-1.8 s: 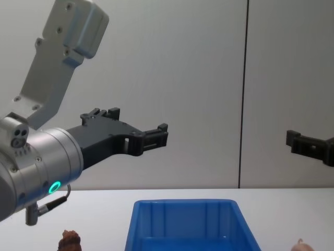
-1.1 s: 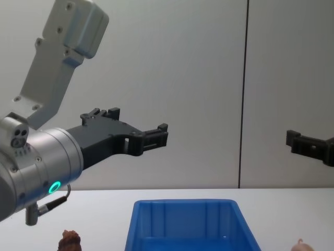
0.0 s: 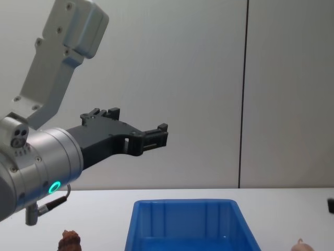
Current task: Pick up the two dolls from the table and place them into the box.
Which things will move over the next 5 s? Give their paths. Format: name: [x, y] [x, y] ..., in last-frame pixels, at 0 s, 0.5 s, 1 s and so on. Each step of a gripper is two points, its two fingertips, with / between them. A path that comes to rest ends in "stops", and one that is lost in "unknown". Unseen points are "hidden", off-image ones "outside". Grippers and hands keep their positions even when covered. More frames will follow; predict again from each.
blue toy: hidden hidden hidden hidden hidden hidden [319, 201] [276, 181] [219, 190] hidden hidden
right gripper: [331, 205]/[333, 193] outside outside outside outside outside [315, 203]/[326, 196] [263, 184]/[290, 176] [204, 197]/[233, 186] [204, 199]/[236, 185] [215, 203]/[250, 186]

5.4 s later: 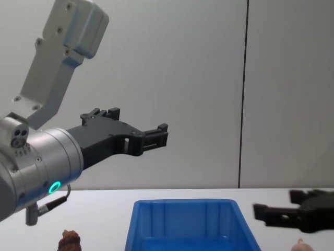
pink toy pig: [303, 247] [303, 247] [303, 247] [303, 247] [299, 248] [301, 226] [281, 191] [239, 199] [196, 234] [180, 247] [180, 247]
right gripper: [258, 212]/[294, 197] [296, 231]/[314, 217] [333, 250]/[333, 237] outside outside [292, 219]/[312, 213] [271, 193]/[290, 186] [229, 176]/[248, 169] [202, 183]/[230, 171] [217, 183]/[251, 170] [253, 180]/[288, 168]

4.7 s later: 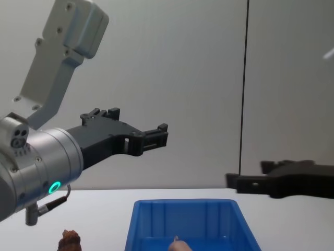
brown toy lion: [69, 243] [69, 243] [69, 243] [69, 243] [69, 243] [69, 243] [69, 243] [71, 243] [73, 239] [81, 214] [110, 173]
left gripper: [115, 112]/[163, 129] [115, 112]/[163, 129] [90, 134]/[140, 150] [65, 167]/[118, 182] [51, 198]/[105, 211] outside outside outside outside [63, 231]/[85, 234] [92, 188]/[114, 196]
right gripper: [230, 180]/[265, 167] [268, 179]/[303, 168] [277, 179]/[312, 168] [283, 178]/[318, 167] stops

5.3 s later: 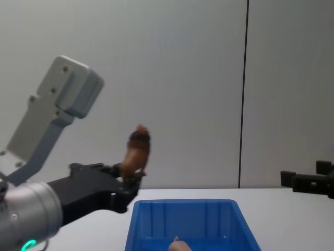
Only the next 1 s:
brown toy lion: [136, 154] [165, 191] [194, 228]
left gripper: [118, 169]/[140, 177] [122, 156]/[154, 170] [125, 143]/[168, 163]

